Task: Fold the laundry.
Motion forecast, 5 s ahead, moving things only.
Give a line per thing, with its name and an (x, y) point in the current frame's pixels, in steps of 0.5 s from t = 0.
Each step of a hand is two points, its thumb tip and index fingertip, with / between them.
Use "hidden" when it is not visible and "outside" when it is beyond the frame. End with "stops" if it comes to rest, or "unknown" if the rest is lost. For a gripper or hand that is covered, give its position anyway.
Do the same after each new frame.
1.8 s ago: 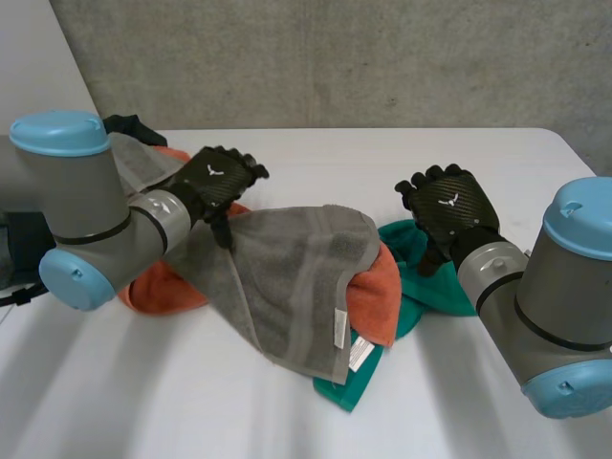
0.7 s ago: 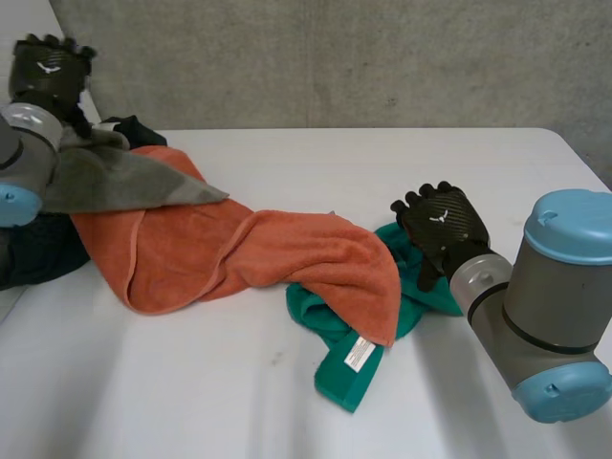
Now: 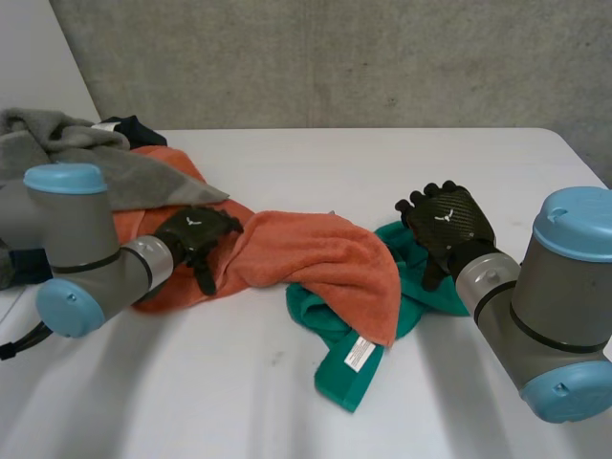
gray towel: (88, 168) (58, 171) (53, 172) stops
orange towel: (228, 249) (106, 143) (105, 170) (101, 175) stops
green towel: (374, 298) (376, 297) (376, 296) (376, 296) (371, 283) (353, 217) (339, 235) (337, 244) (333, 227) (344, 110) (352, 141)
left robot hand: (210, 293)/(241, 229) outside (76, 132)/(72, 41) (251, 276)/(275, 189) (295, 250)/(311, 210) (211, 205)/(218, 183) (212, 252)/(227, 188) (266, 269)/(284, 227) (234, 212)/(245, 184) (173, 71)/(181, 57) (207, 196)/(213, 174)
right robot hand: (428, 288)/(398, 207) (428, 277)/(398, 195) (438, 274)/(405, 188) (451, 298)/(419, 229) (458, 252)/(435, 204) (483, 171)/(463, 129) (477, 227)/(449, 188) (472, 248)/(444, 209) (507, 226)/(478, 193) (545, 97)/(527, 73) (501, 161)/(482, 129)

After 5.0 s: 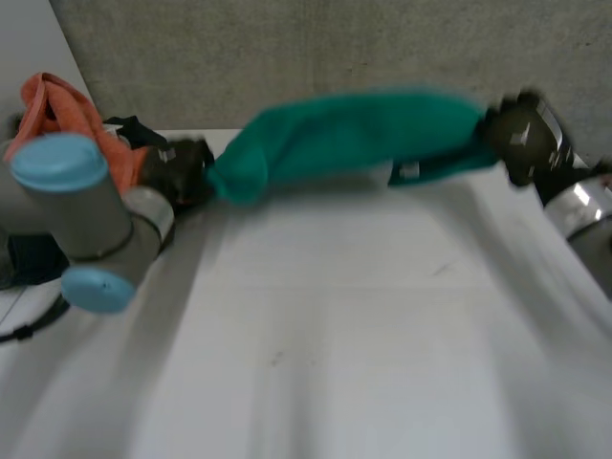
green towel: (352, 141) (348, 197) (346, 220) (348, 220) (353, 183) (368, 33) (346, 217) (352, 221) (352, 221) (367, 256) (378, 278)
left robot hand: (207, 196)/(213, 174) (220, 248)/(243, 189) (234, 269)/(257, 222) (220, 242)/(235, 211) (187, 159)/(198, 128) outside (197, 258)/(211, 232) (199, 275)/(220, 208) (196, 287)/(214, 243) (184, 294)/(205, 256) (179, 297)/(202, 265)
right robot hand: (501, 161)/(482, 129) (515, 210)/(487, 140) (498, 250)/(473, 186) (500, 246)/(480, 208) (528, 169)/(510, 137) outside (494, 248)/(474, 214) (536, 244)/(514, 175) (506, 246)/(491, 199) (552, 273)/(528, 236) (586, 291)/(556, 262)

